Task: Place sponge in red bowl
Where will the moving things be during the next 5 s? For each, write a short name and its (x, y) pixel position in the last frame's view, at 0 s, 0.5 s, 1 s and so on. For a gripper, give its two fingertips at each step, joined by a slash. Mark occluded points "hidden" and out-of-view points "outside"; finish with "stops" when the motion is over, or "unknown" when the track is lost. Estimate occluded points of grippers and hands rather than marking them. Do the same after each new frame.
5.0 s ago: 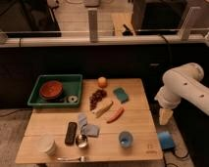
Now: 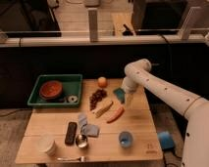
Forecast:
robot's right gripper: (126, 103)/(121, 86) (126, 102)/(120, 85) (125, 101)/(119, 85) (124, 98)/(118, 86) (120, 92)/(118, 87) (118, 93)/(115, 86) (121, 99)/(118, 82) (121, 99)/(124, 83) (119, 100)/(124, 86) (118, 103)/(125, 90) (118, 103)/(125, 91)

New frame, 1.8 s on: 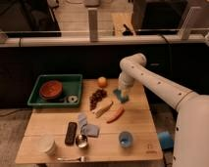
green sponge: (121, 95) (121, 95) (121, 95) (121, 95) (121, 95) (121, 95) (121, 95) (121, 95) (121, 94) (122, 93) (122, 91)
robot's right gripper: (122, 96)/(118, 87) (120, 91)/(118, 87) (119, 96)/(114, 83) (122, 99)/(122, 82) (120, 99)/(125, 85) (118, 102)/(125, 89) (118, 103)/(125, 91) (119, 101)/(125, 91) (122, 97)/(123, 95) (123, 94)/(124, 93) (124, 92)/(125, 91)

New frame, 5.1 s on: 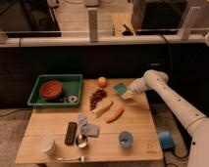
green sponge: (122, 90) (122, 89) (119, 87) (113, 85) (107, 83) (100, 81) (94, 80) (88, 79) (83, 78) (77, 78) (72, 77)
robot's right gripper: (124, 91)/(125, 90) (125, 90)/(125, 89) (121, 89)/(121, 88) (116, 87)/(117, 86) (111, 84)/(111, 83) (105, 82)/(105, 80) (98, 80)/(98, 79) (92, 79)/(92, 78) (83, 78)/(84, 77) (77, 77)/(78, 76) (72, 77)/(72, 76)

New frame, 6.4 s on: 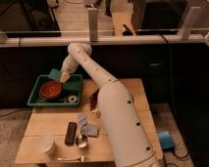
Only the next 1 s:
green sponge: (56, 76) (52, 76) (51, 77)
robot's right gripper: (61, 76)/(61, 75) (57, 79)/(57, 73) (56, 83)/(55, 70)

